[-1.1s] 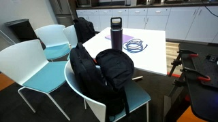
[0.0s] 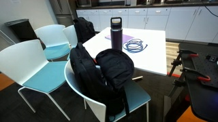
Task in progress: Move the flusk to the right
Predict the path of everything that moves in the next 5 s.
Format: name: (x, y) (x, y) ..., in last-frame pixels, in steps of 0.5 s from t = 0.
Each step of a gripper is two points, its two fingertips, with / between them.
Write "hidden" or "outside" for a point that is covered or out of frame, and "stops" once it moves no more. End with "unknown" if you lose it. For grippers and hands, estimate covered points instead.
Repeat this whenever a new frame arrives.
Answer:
purple flask with black lid: (116, 36) (116, 36) (116, 36) (116, 36) (116, 36) (116, 36) (117, 36) (117, 36) (119, 33) (124, 29) (128, 24)
gripper: outside outside (119, 3)/(121, 6) (114, 12)/(114, 15) (113, 15)/(112, 19) (115, 17)/(113, 21) (115, 20)/(114, 23) (114, 21)/(114, 22) (115, 20)/(114, 21) (115, 12)/(114, 13) (125, 5)/(123, 6)

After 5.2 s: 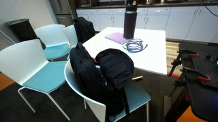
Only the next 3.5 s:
purple flask with black lid: (130, 22) (144, 21) (151, 21) (153, 22) (152, 24) (151, 25) stops
gripper: (131, 3)/(130, 4) (148, 3)/(146, 3) (155, 3)/(153, 4) (157, 6)/(155, 6) (155, 10)/(153, 10) (155, 10)/(151, 10) (159, 3)/(150, 4) outside

